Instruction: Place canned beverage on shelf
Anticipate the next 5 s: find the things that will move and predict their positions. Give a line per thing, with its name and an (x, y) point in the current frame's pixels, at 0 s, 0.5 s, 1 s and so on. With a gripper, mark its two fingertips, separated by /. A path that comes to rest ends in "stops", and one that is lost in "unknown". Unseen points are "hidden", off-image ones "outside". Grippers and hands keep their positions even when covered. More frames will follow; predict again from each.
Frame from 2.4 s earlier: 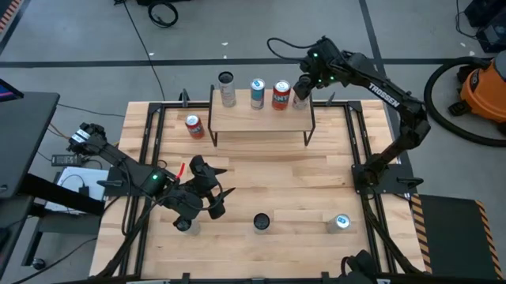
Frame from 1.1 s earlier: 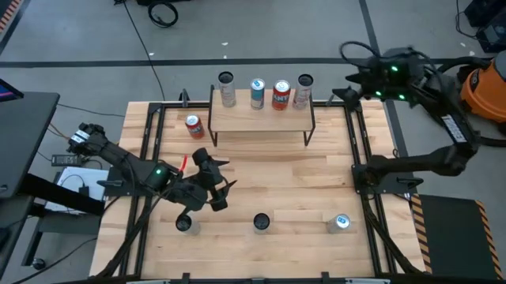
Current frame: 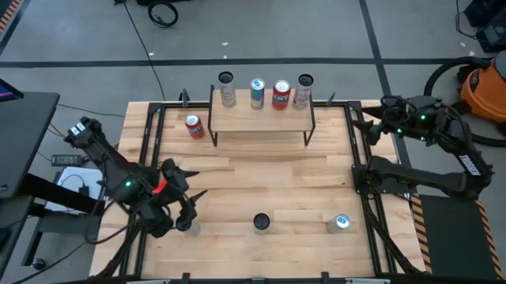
robot's left gripper: (199, 173)/(207, 190) (203, 192)/(208, 211) (204, 195)/(208, 214) (209, 202)/(210, 222) (212, 205)/(213, 225) (214, 207)/(215, 226) (216, 201)/(219, 220) (215, 207)/(217, 224) (204, 206)/(207, 222) (196, 211)/(199, 228) (190, 214)/(193, 230)

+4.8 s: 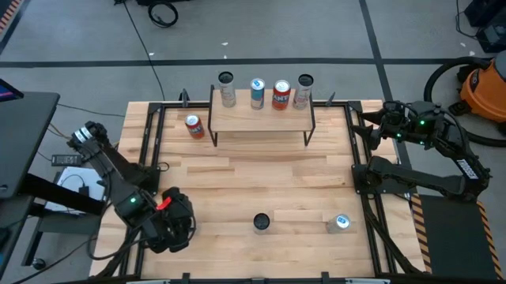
robot's left gripper: (192, 211)/(195, 228) (189, 215)/(192, 231) (189, 215)/(192, 232) (189, 215)/(191, 232) (187, 213)/(185, 231) (187, 211)/(184, 229) (188, 210)/(184, 228) (192, 210)/(189, 227) stops

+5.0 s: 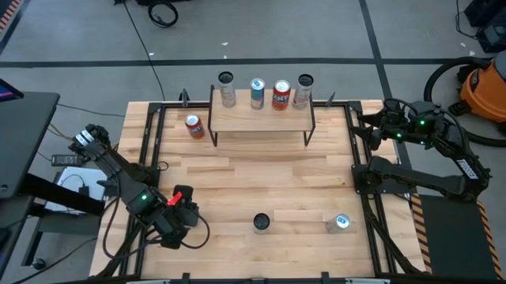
robot's left gripper: (193, 209)/(189, 227) (201, 217)/(197, 235) (204, 214)/(201, 232) (204, 213)/(201, 230) (200, 210)/(199, 227) (199, 209)/(198, 227) (201, 206)/(201, 223) (197, 205)/(200, 221) (192, 207)/(197, 225) (193, 203)/(198, 221) (202, 205)/(203, 225)

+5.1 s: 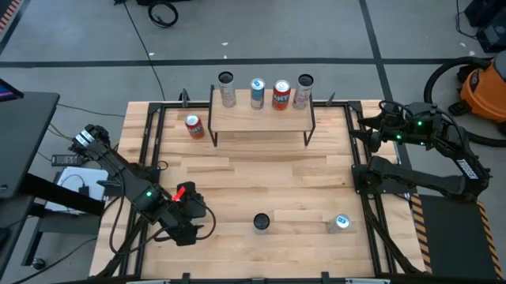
robot's left gripper: (202, 205)/(203, 225) (193, 197)/(195, 217) (191, 202)/(193, 222) (185, 205)/(188, 224) (184, 206)/(187, 225) (183, 205)/(187, 224) (186, 209)/(189, 224) (186, 209)/(190, 223) (188, 207)/(192, 220) (192, 203)/(197, 215) (201, 183)/(210, 193)

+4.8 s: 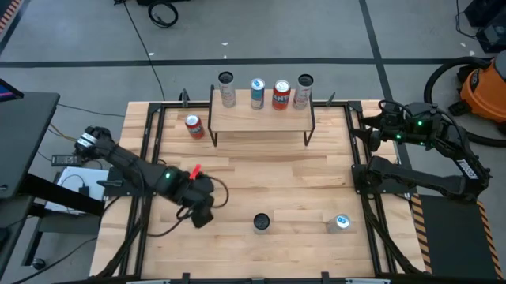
silver can with dark top: hidden (217, 168) (217, 148) (221, 133) (221, 121) (222, 112) (225, 110) (223, 106) (224, 106) (228, 111) (228, 110)
robot's left gripper: (198, 196)/(205, 208) (208, 159)/(219, 165) (206, 138)/(218, 142) (212, 123)/(224, 127) (211, 109)/(224, 112) (211, 102)/(223, 105) (216, 102)/(228, 105) (213, 97)/(226, 100) (214, 98)/(227, 101) (219, 103)/(232, 106) (219, 103)/(236, 108)

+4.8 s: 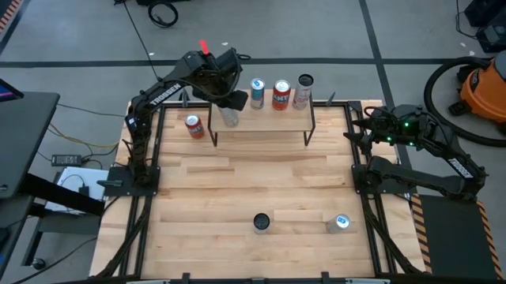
robot's left gripper: (219, 104)/(234, 108) (218, 102)/(235, 106) (218, 101)/(235, 106) (214, 96)/(231, 100) (207, 95)/(224, 103) (208, 110)/(222, 126) (195, 113)/(209, 130) (183, 125)/(196, 142) (178, 134)/(191, 151) (177, 140)/(191, 156) (181, 143)/(195, 159)
robot's right gripper: (342, 134)/(350, 123) (342, 135)/(350, 123) (342, 136)/(350, 124) (342, 136)/(349, 124) (341, 132)/(347, 121) (334, 124)/(338, 117) (316, 121)/(318, 117) (288, 120)/(288, 120) (264, 118)/(264, 118) (247, 119)/(247, 119) (227, 116)/(227, 116)

